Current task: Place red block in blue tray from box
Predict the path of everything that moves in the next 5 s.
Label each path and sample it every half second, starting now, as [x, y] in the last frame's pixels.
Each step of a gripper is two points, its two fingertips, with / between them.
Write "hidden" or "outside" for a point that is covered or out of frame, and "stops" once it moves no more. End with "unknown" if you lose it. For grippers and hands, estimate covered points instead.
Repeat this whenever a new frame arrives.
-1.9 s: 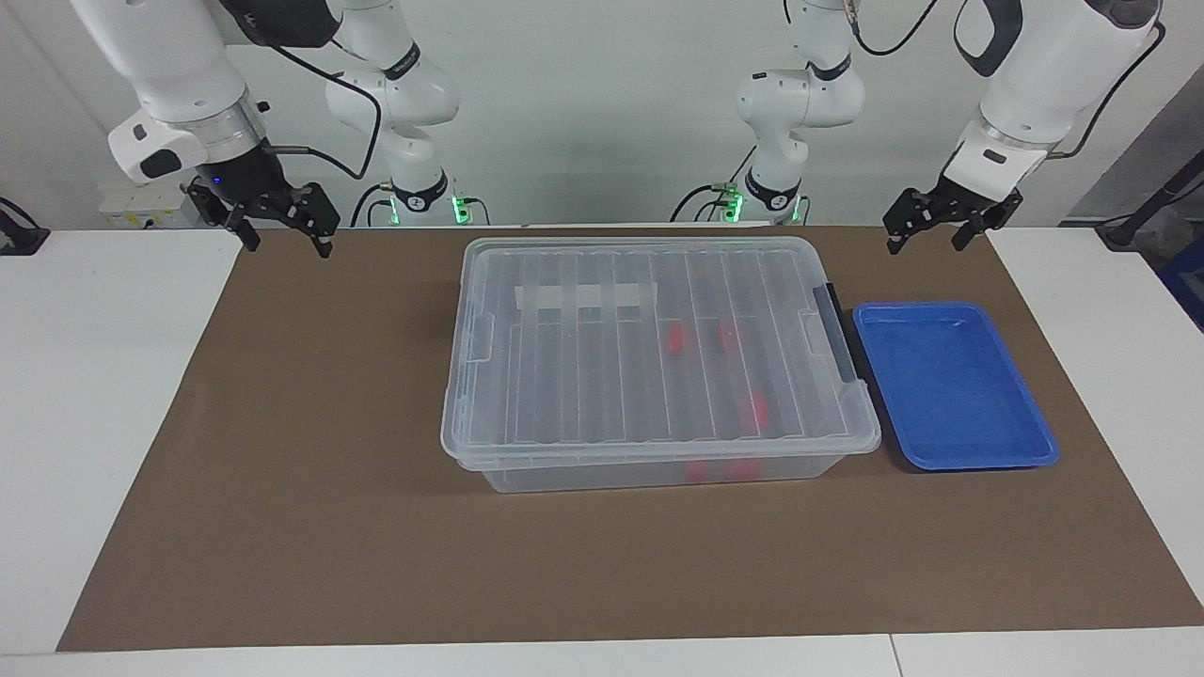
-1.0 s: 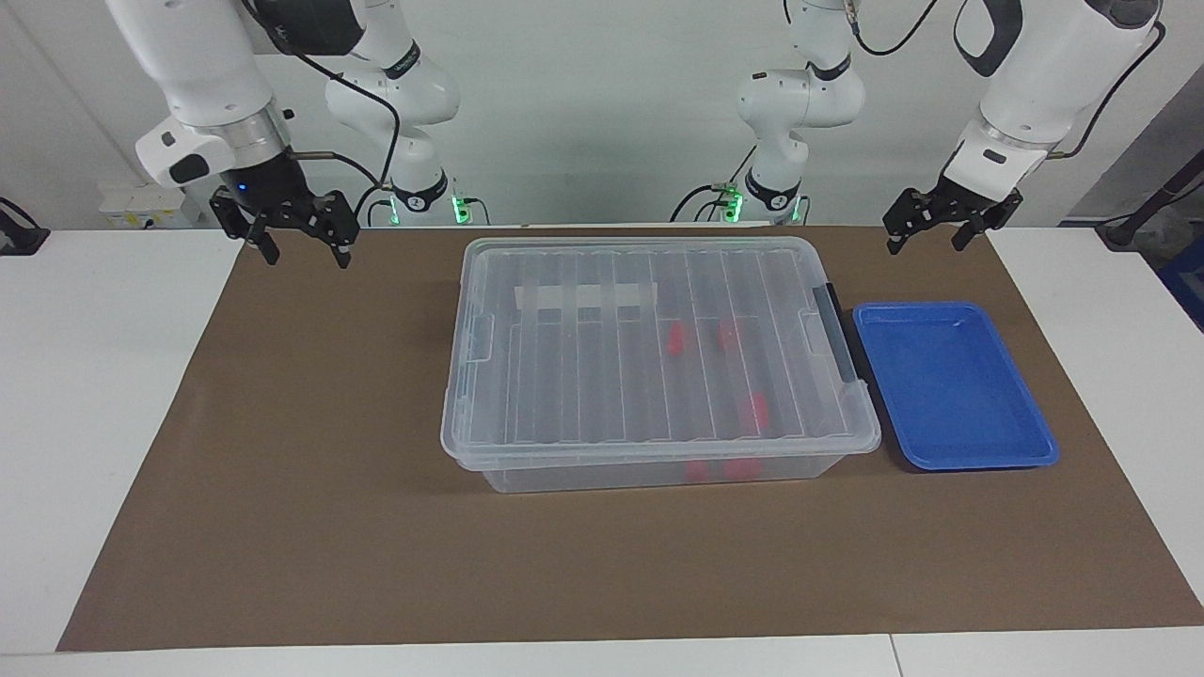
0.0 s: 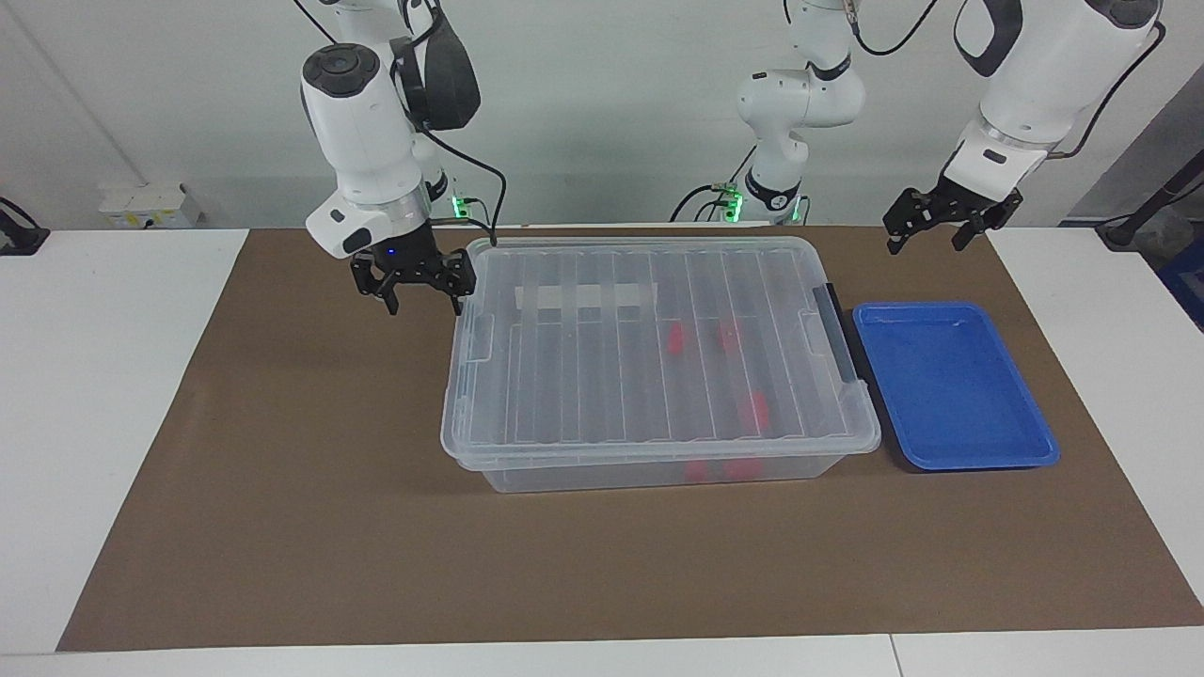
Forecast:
clear plastic box lid: [651, 340] [651, 340] [651, 340] [636, 340] [616, 340] [581, 342] [552, 342] [527, 342] [505, 343] [487, 344] [480, 344]
robot's right gripper: [397, 311]/[456, 311] [411, 333]/[469, 333] [417, 342]/[473, 342] [407, 344]/[463, 344] [372, 350]/[429, 350] [335, 352]/[393, 352] [305, 350]/[364, 351] [277, 350]/[336, 351] [259, 348]/[318, 351] [238, 345]/[296, 350] [242, 346]/[300, 350]

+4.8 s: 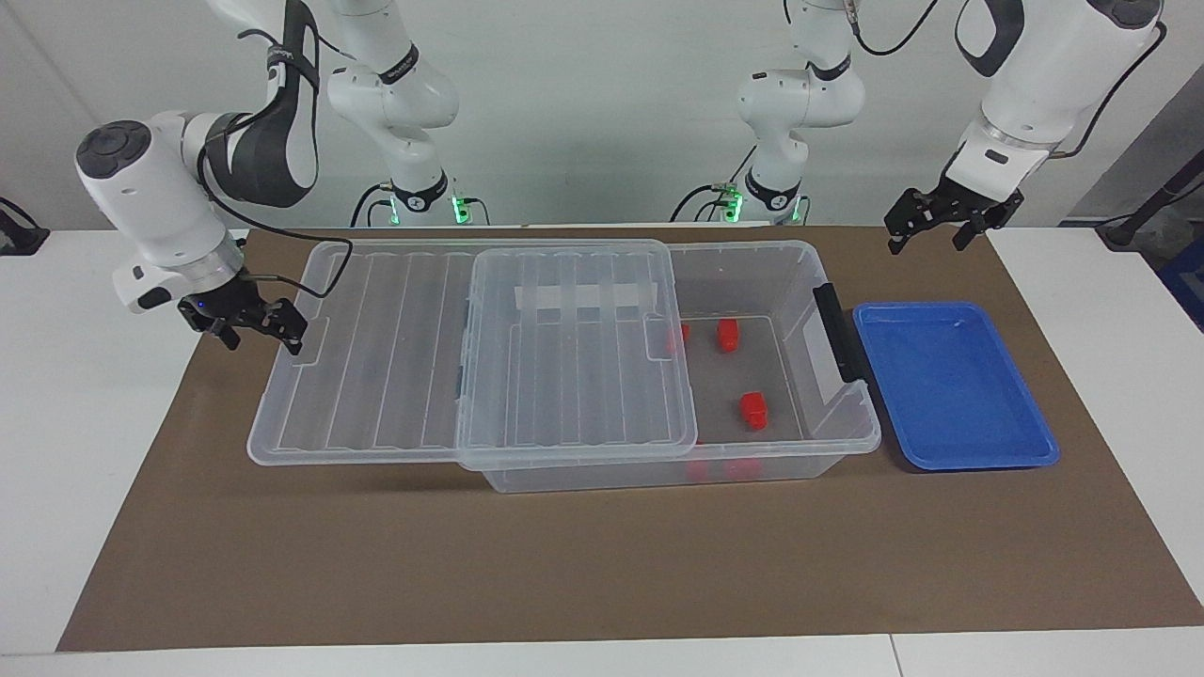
robot's left gripper: [898, 249]/[958, 245] [888, 248]/[948, 245] [855, 288]/[914, 283] [778, 324]/[829, 313] [773, 363]/[819, 349] [747, 381]/[795, 369] [740, 404]/[788, 393] [735, 411]/[783, 403] [729, 414]/[778, 408] [738, 417]/[766, 413] [746, 415]/[765, 412]
robot's right gripper: [237, 344]/[294, 350] [249, 346]/[309, 349] [249, 317]/[311, 320] [267, 286]/[332, 290] [251, 253]/[320, 258] [263, 252]/[332, 255] stops

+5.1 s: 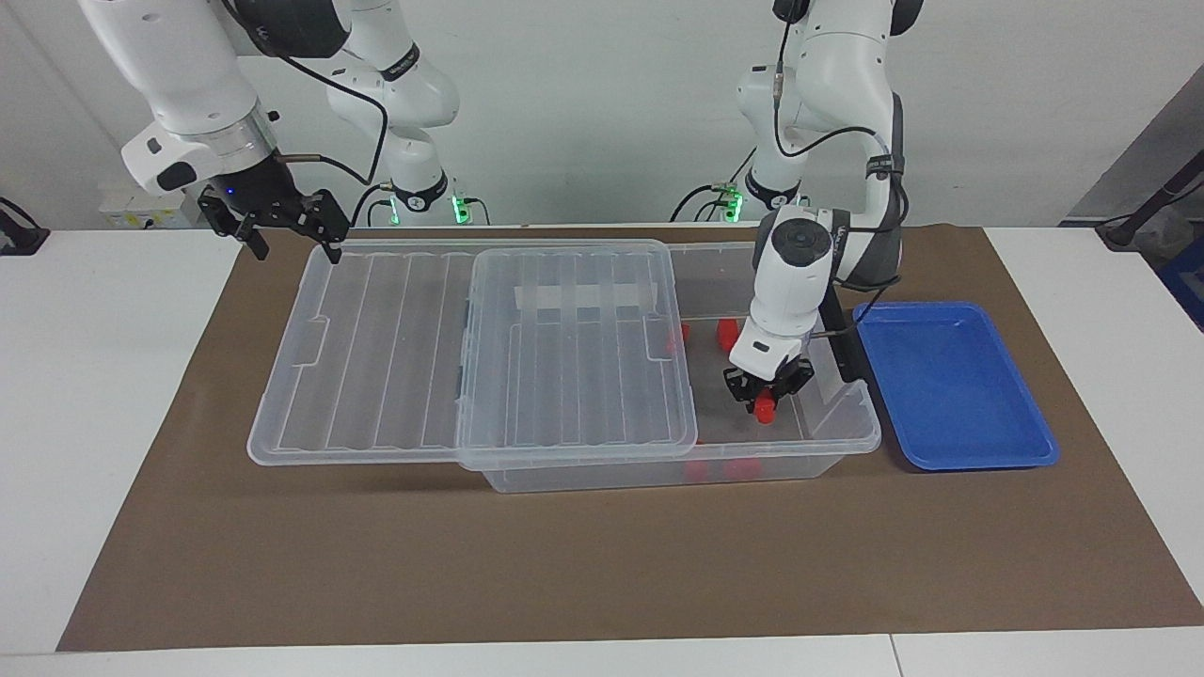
clear plastic box lid: [480, 344] [480, 344] [480, 344] [480, 344] [480, 344] [480, 344] [480, 344] [480, 344] [490, 344] [522, 342] [562, 342]
red block: [764, 404] [785, 368] [820, 328] [932, 305] [991, 312] [980, 347] [964, 369] [953, 385] [941, 395] [931, 399] [925, 401]
robot's left gripper: [751, 410]/[770, 407] [772, 371]/[792, 367] [794, 328]/[815, 324] [919, 304]/[942, 303] [983, 307]/[1007, 309] [964, 350]/[986, 352] [949, 369]/[969, 370] [939, 387]/[959, 388] [930, 397]/[948, 398] [916, 403]/[934, 404] [914, 404]/[932, 405]
robot's right gripper: [266, 254]/[334, 258] [266, 254]/[334, 258] [267, 254]/[334, 258] [264, 252]/[331, 257] [263, 271]/[312, 276] [270, 316]/[270, 317] [243, 347]/[243, 347] [257, 371]/[257, 371] [279, 372]/[280, 372] [319, 366]/[319, 366] [361, 363]/[362, 363]

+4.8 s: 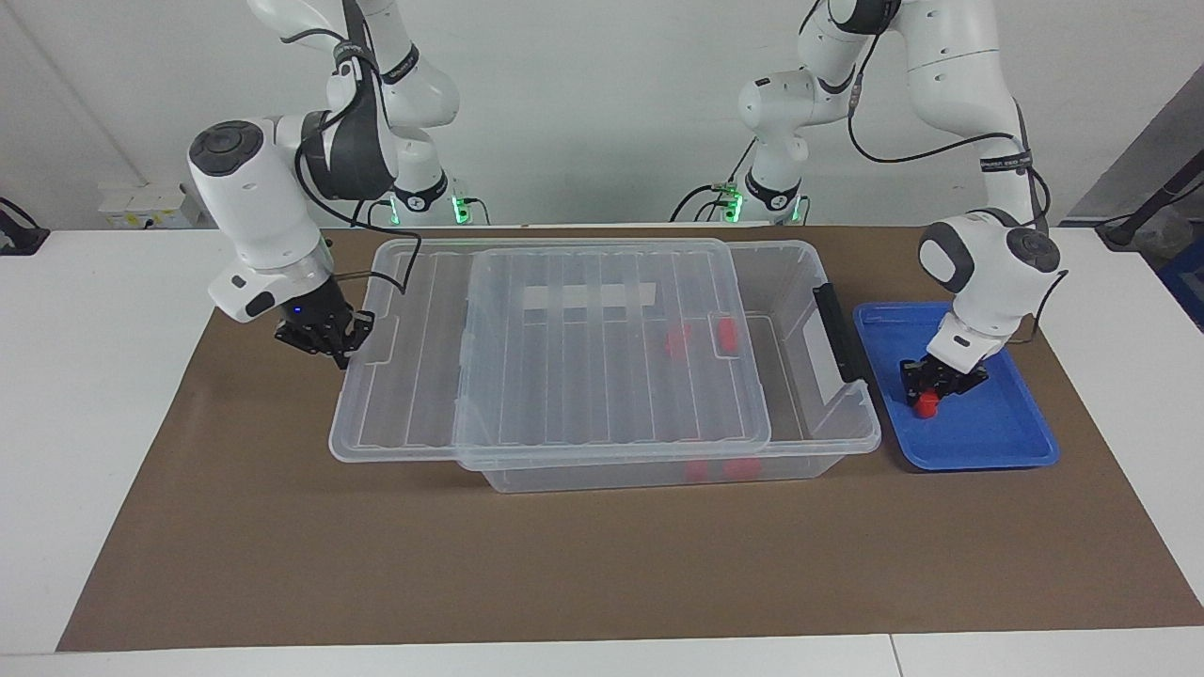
clear plastic box lid: [549, 342] [587, 341] [612, 340] [626, 340] [635, 340] [647, 340] stops
robot's left gripper: [914, 403]/[932, 404] [905, 402]/[941, 403] [899, 399]/[949, 401] [913, 382]/[966, 386] [922, 359]/[978, 365] [914, 359]/[971, 366] [936, 303]/[999, 311] [883, 234]/[950, 239] [888, 235]/[956, 237] [912, 215]/[977, 216] [896, 219]/[960, 222]
robot's right gripper: [347, 364]/[347, 364] [387, 360]/[387, 360] [411, 356]/[411, 355] [427, 350]/[427, 350] [436, 348]/[436, 348] [449, 345]/[450, 345] [449, 345]/[449, 345] [418, 348]/[419, 348] [357, 332]/[393, 329] [302, 280]/[373, 278] [285, 243]/[357, 244]

